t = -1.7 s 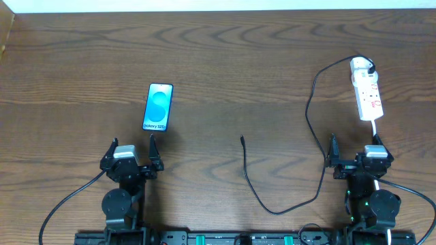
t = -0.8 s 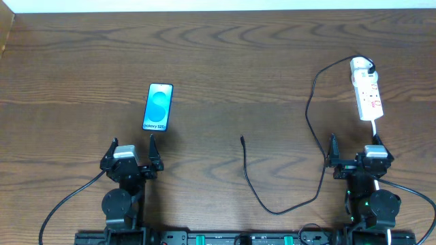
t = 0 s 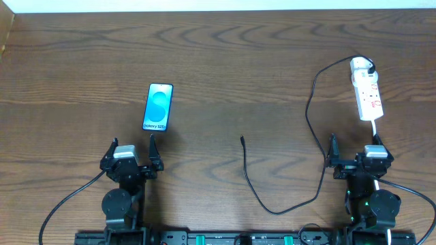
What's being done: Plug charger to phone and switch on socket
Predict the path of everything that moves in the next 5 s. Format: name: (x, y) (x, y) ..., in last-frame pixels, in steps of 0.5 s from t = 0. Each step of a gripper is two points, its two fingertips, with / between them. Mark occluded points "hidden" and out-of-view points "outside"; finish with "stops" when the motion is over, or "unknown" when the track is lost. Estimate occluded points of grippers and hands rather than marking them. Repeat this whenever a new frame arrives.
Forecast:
left gripper: (115, 138)/(152, 134) (115, 138)/(152, 134) (115, 138)/(152, 134) (115, 138)/(152, 134) (115, 138)/(152, 134) (115, 138)/(152, 134) (115, 138)/(152, 134) (115, 138)/(152, 134) (114, 138)/(151, 134) (111, 135)/(149, 131) (102, 120)/(144, 117)

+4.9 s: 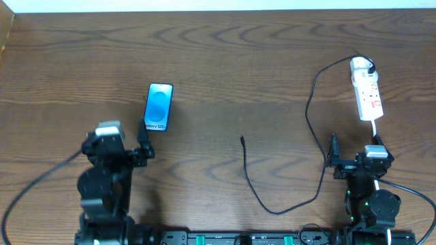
left gripper: (101, 122)/(142, 118) (109, 112)/(149, 109) (117, 101)/(156, 100) (125, 90)/(162, 91) (138, 89)/(173, 91) (140, 91)/(175, 93) (141, 94)/(175, 96) (142, 96)/(174, 98) stops

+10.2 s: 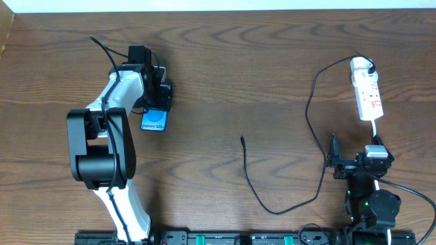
blue-screen smartphone: (157, 107) (156, 109) (154, 108) (157, 94) (180, 91) (194, 87) (206, 84) (207, 81) stops
left gripper: (144, 99)/(170, 103) (144, 101)/(170, 104) (142, 99)/(169, 102) (144, 88)/(170, 87) (168, 93)/(189, 81) (189, 97)/(198, 73) (206, 99)/(205, 66) stops

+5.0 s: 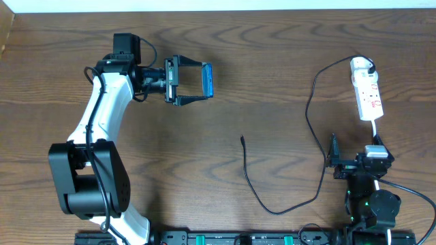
blue-screen smartphone: (207, 80) (207, 80) (191, 88) (177, 92) (173, 93) (172, 94) (172, 94) (172, 94) (172, 94) (187, 95) (197, 96)
left gripper: (208, 97)/(206, 64) (208, 97)/(206, 64) (192, 103)/(192, 72) (178, 107)/(180, 78) (173, 108)/(175, 79) (172, 108)/(174, 79) (172, 108)/(174, 80) (172, 108)/(174, 80) (172, 108)/(174, 80) (185, 109)/(189, 81) (196, 110)/(199, 81)
right gripper: (334, 133)/(377, 134) (334, 133)/(377, 134) (334, 133)/(377, 134) (334, 133)/(377, 134) (335, 124)/(379, 122) (337, 108)/(384, 103) (339, 92)/(388, 83) (291, 68)/(307, 41) (270, 63)/(272, 64) (249, 67)/(252, 70) (224, 87)/(228, 90)

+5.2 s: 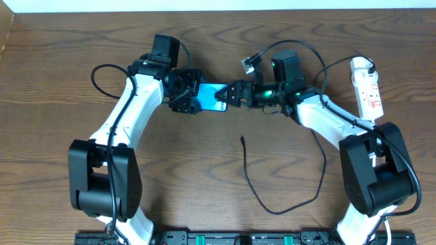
blue-screen smartphone: (201, 96) (209, 99) (211, 100) (213, 100) (215, 101) (237, 82) (238, 59) (234, 49) (225, 54) (222, 53) (219, 53)
left gripper: (200, 111)/(203, 82) (209, 114)/(212, 84) (211, 114)/(214, 85) (210, 115)/(214, 83) (209, 115)/(215, 81) (208, 101)/(215, 64) (206, 75)/(216, 38) (205, 68)/(213, 32) (203, 65)/(210, 34) (203, 63)/(210, 36) (203, 62)/(210, 38)
right gripper: (215, 95)/(218, 97) (212, 99)/(215, 101) (213, 99)/(214, 101) (216, 99)/(217, 101) (219, 99)/(221, 101) (242, 81)/(243, 84) (247, 58)/(248, 62) (242, 48)/(242, 53) (232, 52)/(232, 56) (228, 51)/(228, 56) (224, 51)/(224, 56)

